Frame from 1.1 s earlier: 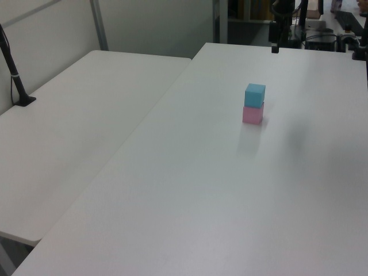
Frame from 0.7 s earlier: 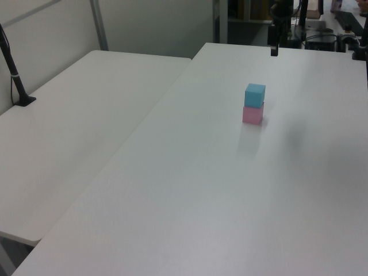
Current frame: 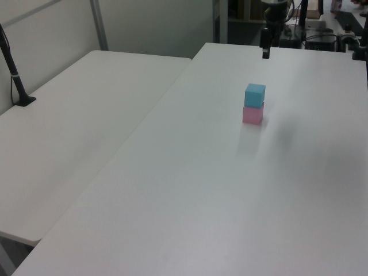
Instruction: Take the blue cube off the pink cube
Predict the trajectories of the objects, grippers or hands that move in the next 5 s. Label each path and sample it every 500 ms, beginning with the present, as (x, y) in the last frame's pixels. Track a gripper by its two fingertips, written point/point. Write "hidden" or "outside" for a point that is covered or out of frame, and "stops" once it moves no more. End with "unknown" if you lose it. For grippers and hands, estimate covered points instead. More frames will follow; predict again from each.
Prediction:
blue cube: (255, 95) (255, 95) (255, 95) (254, 95) (257, 82) (258, 76) (256, 76) stops
gripper: (276, 47)/(267, 58) (260, 69)/(252, 81) (259, 82)/(253, 95) (257, 87)/(254, 95) (258, 72)/(254, 80) (261, 68)/(258, 75) (259, 68)/(255, 76) (259, 67)/(254, 77) (256, 49)/(245, 60) (270, 34)/(262, 44) (276, 35)/(270, 46)

